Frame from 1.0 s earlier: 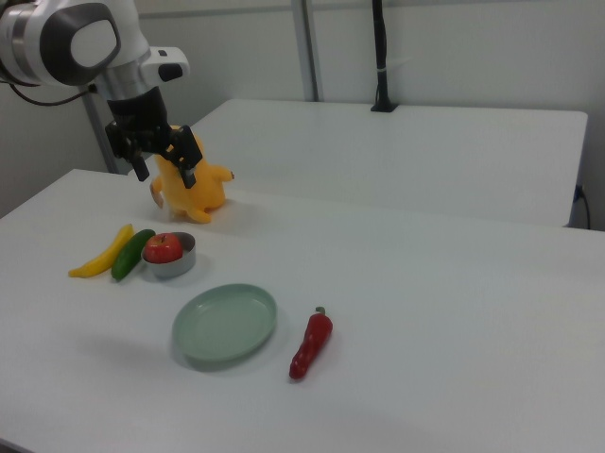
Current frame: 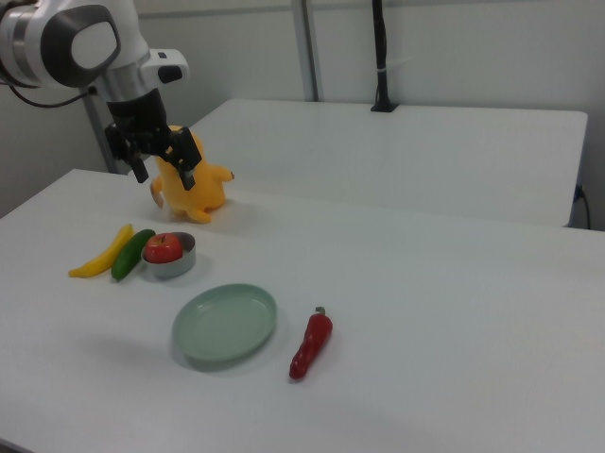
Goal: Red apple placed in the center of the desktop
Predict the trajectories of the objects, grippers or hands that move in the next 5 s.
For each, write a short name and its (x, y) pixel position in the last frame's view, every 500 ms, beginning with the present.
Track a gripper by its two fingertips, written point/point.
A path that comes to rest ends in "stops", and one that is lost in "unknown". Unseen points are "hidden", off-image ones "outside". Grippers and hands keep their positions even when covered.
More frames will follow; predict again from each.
red apple: (164, 252) (164, 252) (164, 252) (164, 252) (164, 252) (164, 252) (164, 252) (162, 245) (158, 234) (154, 222) (168, 211)
gripper: (190, 186)/(148, 180) (192, 203)/(151, 197) (185, 203)/(147, 197) (177, 216)/(141, 211) (178, 233)/(143, 230) (180, 237)/(144, 236) (183, 240)/(148, 240) (181, 246)/(153, 246) (181, 243)/(153, 244) (172, 217)/(143, 218) (172, 192)/(143, 192)

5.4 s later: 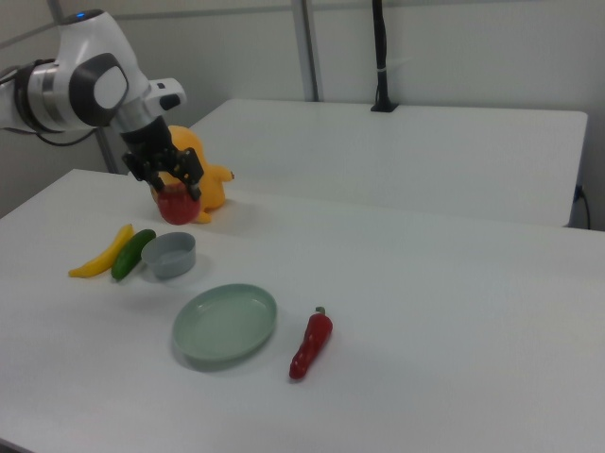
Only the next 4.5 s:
red apple: (179, 204) (223, 217) (252, 236) (272, 255) (272, 260) stops
gripper: (197, 197)/(168, 196) (241, 211)/(211, 210) (278, 232)/(249, 231) (288, 252)/(260, 249) (289, 255)/(258, 251) (287, 234)/(251, 231) (252, 203)/(215, 195) (208, 190)/(173, 177) (166, 193)/(133, 178) (185, 186)/(145, 175)

